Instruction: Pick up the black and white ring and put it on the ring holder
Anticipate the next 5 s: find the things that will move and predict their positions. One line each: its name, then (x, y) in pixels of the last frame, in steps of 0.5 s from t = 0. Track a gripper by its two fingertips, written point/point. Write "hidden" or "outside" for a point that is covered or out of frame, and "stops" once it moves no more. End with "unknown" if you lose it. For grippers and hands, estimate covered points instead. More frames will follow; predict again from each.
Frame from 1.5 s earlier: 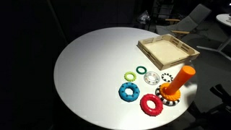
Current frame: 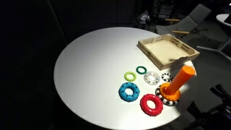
gripper: outside/(229, 24) (225, 34)/(212, 40) (224, 36)/(211, 42) (210, 47)/(198, 53) (193, 59)/(182, 66) (180, 64)/(169, 71) (173, 67)/(162, 73) (170, 68)/(159, 74) (170, 68)/(159, 74) (170, 68)/(159, 74) (169, 68)/(157, 74)

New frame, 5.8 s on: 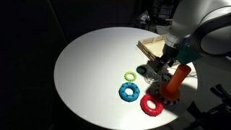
small black and white ring: (167, 77) (167, 77) (167, 77) (167, 77) (167, 77) (167, 77) (167, 77) (167, 77) (167, 76) (165, 66) (163, 56)
gripper: (169, 66)/(157, 71) (171, 65)/(158, 70) (176, 65)/(163, 70) (180, 68)/(168, 73) (183, 70)/(171, 76) (182, 70)/(170, 75) (180, 71)/(169, 76) (177, 73)/(169, 77) (173, 74)/(171, 75) (170, 68)/(169, 68) (165, 54)/(164, 55)

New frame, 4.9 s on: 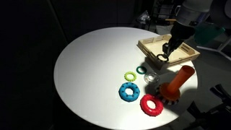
small black and white ring: (163, 58) (165, 52) (173, 48) (178, 53) (187, 60) (193, 65) (193, 68) (193, 69) (192, 69) stops
gripper: (167, 57)/(165, 58) (169, 50)/(167, 51) (176, 46)/(175, 47) (179, 50)/(179, 52) (189, 56)/(189, 58) (194, 63)/(194, 65) (193, 63)/(193, 65) (193, 64)/(193, 66) (193, 64)/(193, 66) (192, 63)/(192, 66) (191, 62)/(191, 67)

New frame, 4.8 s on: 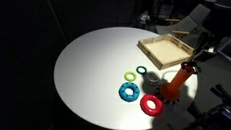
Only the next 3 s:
small black and white ring: (191, 68) (190, 69) (189, 70) (188, 71) (188, 70) (181, 78) (172, 89)
gripper: (191, 63)/(191, 65) (192, 59)/(192, 69) (194, 56)/(193, 70) (192, 55)/(191, 69) (191, 55)/(190, 69) (191, 56)/(190, 70) (190, 59)/(189, 74)

